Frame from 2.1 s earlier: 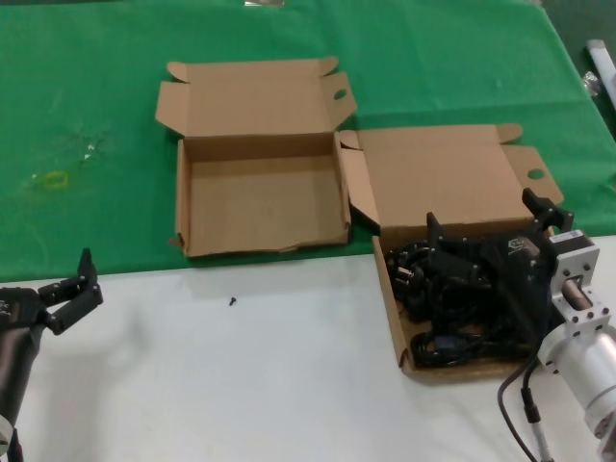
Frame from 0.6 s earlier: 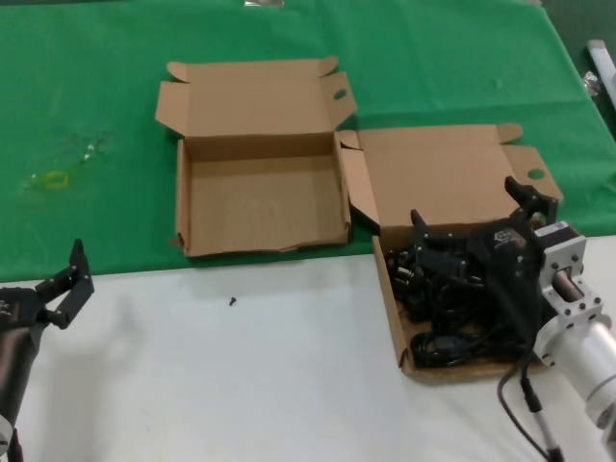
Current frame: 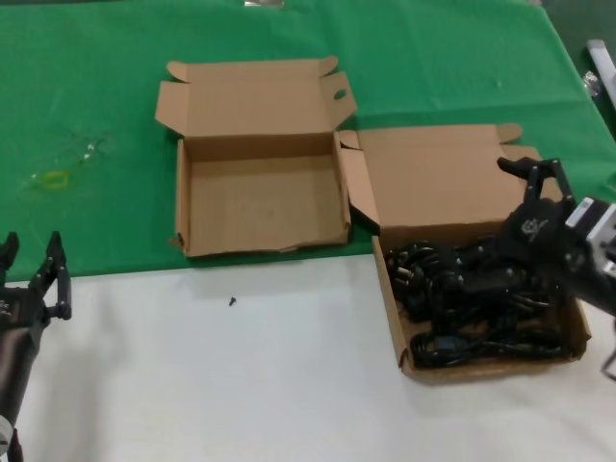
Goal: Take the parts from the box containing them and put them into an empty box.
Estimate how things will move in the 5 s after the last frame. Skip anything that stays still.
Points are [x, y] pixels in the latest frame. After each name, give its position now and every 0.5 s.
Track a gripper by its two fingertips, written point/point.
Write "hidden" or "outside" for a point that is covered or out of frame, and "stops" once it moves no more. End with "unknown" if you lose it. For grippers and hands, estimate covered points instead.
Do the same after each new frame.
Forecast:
black bundled power cord: [472, 292] [472, 292] [472, 292] [472, 291] [471, 285] [468, 273] [445, 227] [410, 159] [326, 153] [271, 166] [265, 172]
robot's left gripper: [16, 243]/[57, 240] [29, 240]/[45, 239] [34, 239]/[41, 239] stops
robot's right gripper: [440, 245]/[503, 167] [503, 303]/[522, 204] [518, 323]/[519, 226] [506, 313]/[506, 231] [496, 295]/[496, 238] [493, 281]/[493, 255] [484, 226]/[485, 210] [426, 168]/[428, 152] [342, 161]/[344, 146] [284, 171]/[285, 157] [264, 178]/[265, 165]

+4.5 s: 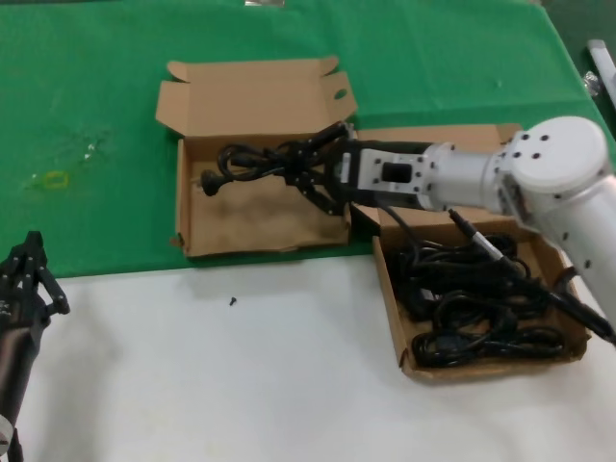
black bundled power cord: [271, 166] [265, 172] [261, 178] [267, 182] stops
robot's left gripper: [34, 239]/[41, 239] [34, 239]/[41, 239] [34, 239]/[41, 239] [34, 239]/[41, 239] [33, 239]/[41, 239] [30, 240]/[44, 239] [14, 243]/[58, 240] outside/[73, 244] outside/[77, 245] outside/[84, 249] outside/[87, 251]
robot's right gripper: [284, 171]/[285, 157] [264, 178]/[265, 165] [267, 184]/[268, 164] [271, 183]/[275, 140] [284, 184]/[294, 110] [290, 194]/[315, 109] [305, 201]/[351, 122] [333, 205]/[397, 140] [371, 211]/[450, 163] [420, 218]/[510, 189] [435, 220]/[527, 196]

